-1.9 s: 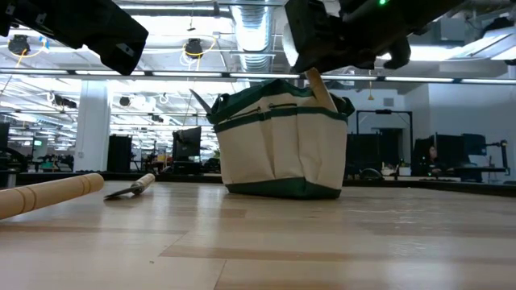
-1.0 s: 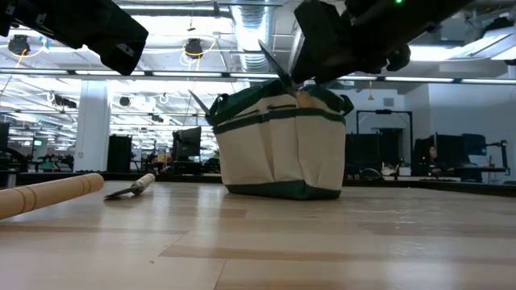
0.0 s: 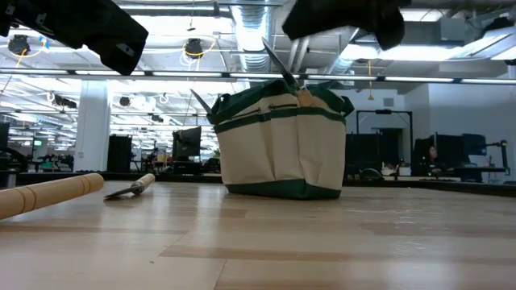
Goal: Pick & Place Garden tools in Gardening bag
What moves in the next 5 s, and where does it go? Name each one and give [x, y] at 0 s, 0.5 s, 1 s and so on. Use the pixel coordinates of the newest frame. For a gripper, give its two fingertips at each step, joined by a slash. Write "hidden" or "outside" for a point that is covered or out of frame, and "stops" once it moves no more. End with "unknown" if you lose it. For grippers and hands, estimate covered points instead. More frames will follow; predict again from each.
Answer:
wide trowel with wooden handle: [300, 94] [300, 94] [300, 94] [303, 94] [310, 96] [309, 98] stops
robot's left gripper: [144, 33]/[144, 33] [144, 33]/[144, 33] [144, 33]/[144, 33] [144, 33]/[144, 33] [144, 33]/[144, 33] [144, 33]/[144, 33] [144, 33]/[144, 33] [135, 41]/[134, 41] stops
robot's right gripper: [285, 31]/[290, 36] [263, 42]/[263, 42] [261, 52]/[262, 52] [275, 45]/[275, 45] [302, 47]/[302, 47] [333, 67]/[333, 67] [360, 83]/[360, 83] [374, 85]/[374, 85] [313, 85]/[313, 85] [266, 85]/[266, 85] [236, 59]/[236, 59]

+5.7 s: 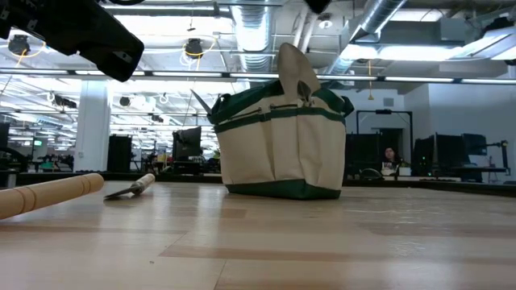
wide trowel with wooden handle: [306, 101] [306, 101] [306, 101] [306, 101] [295, 101] stops
narrow trowel with wooden handle: [134, 187] [134, 187] [134, 187] [134, 187] [134, 187] [125, 188] [115, 187] [105, 185] stops
slim metal-bladed garden tool: [219, 122] [219, 122] [219, 122] [219, 122] [225, 130] stops
robot's left gripper: [135, 42]/[134, 42] [135, 43]/[134, 43] [133, 109]/[132, 110] [147, 152]/[147, 152] [164, 172]/[164, 172] [153, 180]/[153, 181] [135, 164]/[135, 164] [129, 105]/[129, 104] [107, 168]/[98, 160] [115, 173]/[107, 164] [102, 190]/[95, 185]
robot's right gripper: outside outside [353, 4]/[353, 4] outside [373, 0]/[373, 0] [374, 6]/[374, 6] [374, 13]/[374, 13] [374, 13]/[374, 13] [376, 18]/[376, 18] stops

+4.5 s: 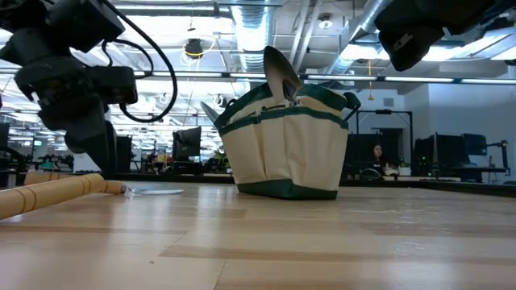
narrow trowel with wooden handle: [105, 186] [105, 185] [106, 186] [110, 185] [114, 177] [125, 115] [152, 51] [196, 36] [232, 25] [236, 26] [236, 27]
robot's left gripper: [115, 173]/[107, 164] [102, 190]/[95, 185] [92, 200]/[88, 195] [97, 198]/[95, 196] [102, 192]/[100, 191] [128, 143]/[125, 140] [148, 40]/[144, 34] [212, 6]/[211, 3] [225, 27]/[226, 25] [228, 31]/[228, 30] [227, 32]/[228, 31]
robot's right gripper: [377, 21]/[377, 21] [376, 21]/[376, 21] [376, 21]/[376, 21] [376, 21]/[376, 21] [376, 21]/[376, 21] [378, 20]/[378, 20] [373, 4]/[373, 4] outside outside [276, 6]/[277, 13] outside/[270, 1]

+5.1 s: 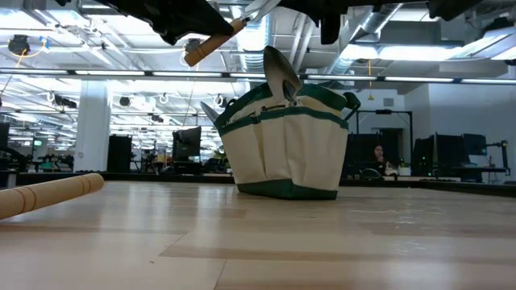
wide trowel with wooden handle: [291, 102] [291, 102] [291, 102] [291, 102] [291, 102] [291, 102] [290, 103] [285, 104] [279, 103] stops
narrow trowel with wooden handle: [236, 27] [236, 27] [257, 12] [312, 5] [339, 0] [357, 50] [353, 74] [340, 106] [333, 105] stops
robot's left gripper: [227, 32]/[228, 31] [227, 32]/[228, 30] [227, 31]/[229, 27] [215, 5]/outside [202, 13]/[202, 8] [202, 13]/[202, 7] [202, 13]/[202, 7] [202, 13]/[202, 7] [202, 13]/[202, 7] [202, 14]/[202, 8] [157, 8]/outside
robot's right gripper: outside outside outside outside outside [374, 18]/[374, 18] [368, 40]/[368, 40] [345, 72]/[345, 72] [341, 39]/[340, 44] outside outside

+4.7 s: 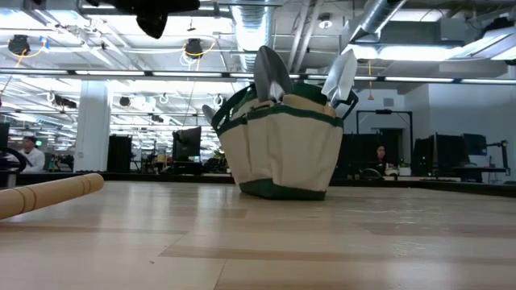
curved-blade tool with wooden handle: [10, 202] [10, 202] [10, 202] [11, 204] [56, 206] [48, 207] [26, 210] [21, 210] [84, 207] [166, 202] [173, 200]
robot's left gripper: [196, 3]/outside outside [26, 90]/[25, 89] outside [125, 174]/[125, 174] [148, 158]/[148, 157] outside outside outside [174, 196]/[174, 196] [200, 195]/[200, 195]

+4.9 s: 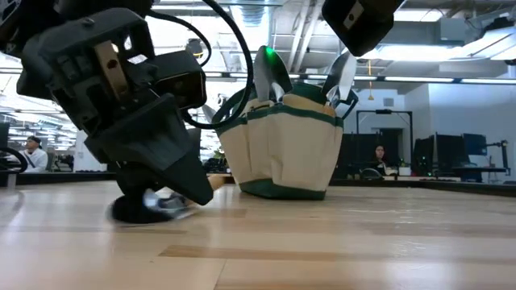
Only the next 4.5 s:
beige and green gardening bag: [281, 141] [281, 141] [281, 141] [281, 141] [281, 141] [281, 141] [281, 141] [282, 141] [275, 140] [266, 140]
wide trowel with wooden handle: [279, 103] [279, 103] [279, 103] [279, 103] [279, 103] [279, 103] [277, 104] [265, 107] [249, 107] [232, 107]
narrow trowel with wooden handle: [333, 105] [333, 105] [333, 105] [333, 105] [333, 105] [333, 105] [331, 105] [321, 103] [299, 101] [273, 99]
curved-blade tool with wooden handle: [171, 200] [182, 201] stops
robot's left gripper: [206, 195]/[206, 195] [159, 191]/[159, 190] [146, 25]/[146, 24] [135, 98]/[135, 98] [185, 95]/[185, 95] [209, 114]/[209, 114] [228, 114]/[228, 114] [227, 122]/[227, 122] [223, 131]/[223, 131] [225, 128]/[225, 128]
robot's right gripper: outside outside outside outside [400, 54]/[400, 55] [378, 89]/[378, 89] [407, 74]/[407, 74] [361, 110]/[361, 110] [322, 133]/[322, 133] [291, 123]/[291, 123]

